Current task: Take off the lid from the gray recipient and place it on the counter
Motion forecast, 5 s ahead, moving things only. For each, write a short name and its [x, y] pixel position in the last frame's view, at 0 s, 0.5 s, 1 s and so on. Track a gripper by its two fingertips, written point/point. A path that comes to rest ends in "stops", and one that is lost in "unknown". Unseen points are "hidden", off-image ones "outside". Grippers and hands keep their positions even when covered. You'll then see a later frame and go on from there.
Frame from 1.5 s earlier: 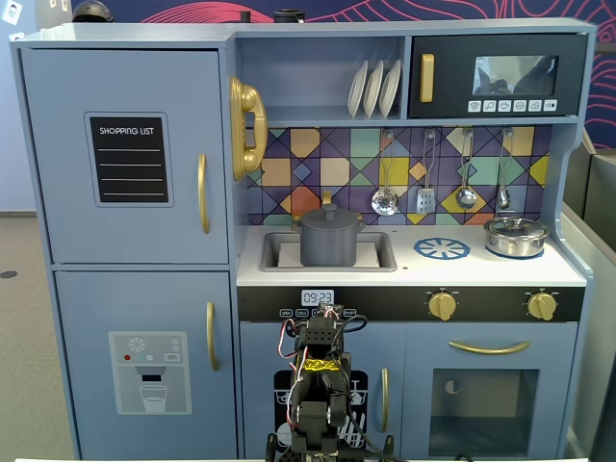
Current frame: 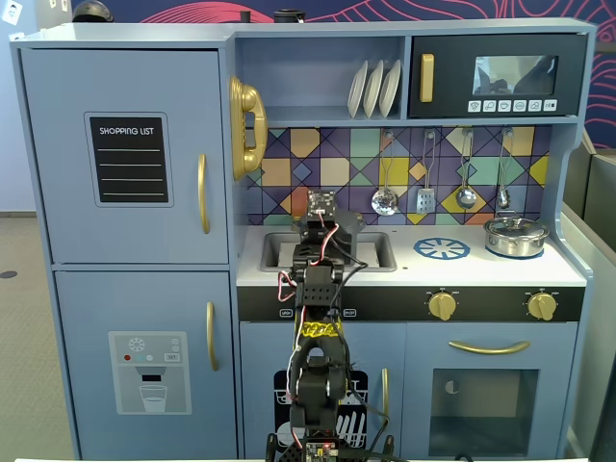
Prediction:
gray pot lid: [329, 217] [329, 217] [329, 217] [330, 216] [337, 213] [354, 205] [372, 197] [421, 220] [428, 245] [430, 260] [429, 261]
black robot gripper: [316, 223]/[332, 223] [318, 218]/[336, 218] [320, 214]/[339, 214] [323, 210]/[339, 210] [331, 205]/[343, 205] [349, 198]/[360, 199] [367, 191]/[377, 193] [416, 211]/[426, 214] [423, 236]/[433, 239] [424, 250]/[437, 254] [423, 247]/[443, 252]

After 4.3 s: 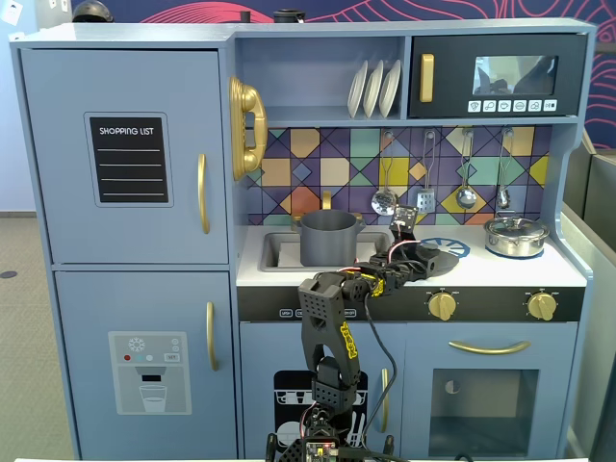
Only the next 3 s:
black robot gripper: [424, 250]/[435, 253] [423, 250]/[440, 255] [424, 242]/[447, 246] [344, 242]/[356, 244] [329, 288]/[339, 289] [317, 325]/[325, 325] [317, 325]/[325, 325]

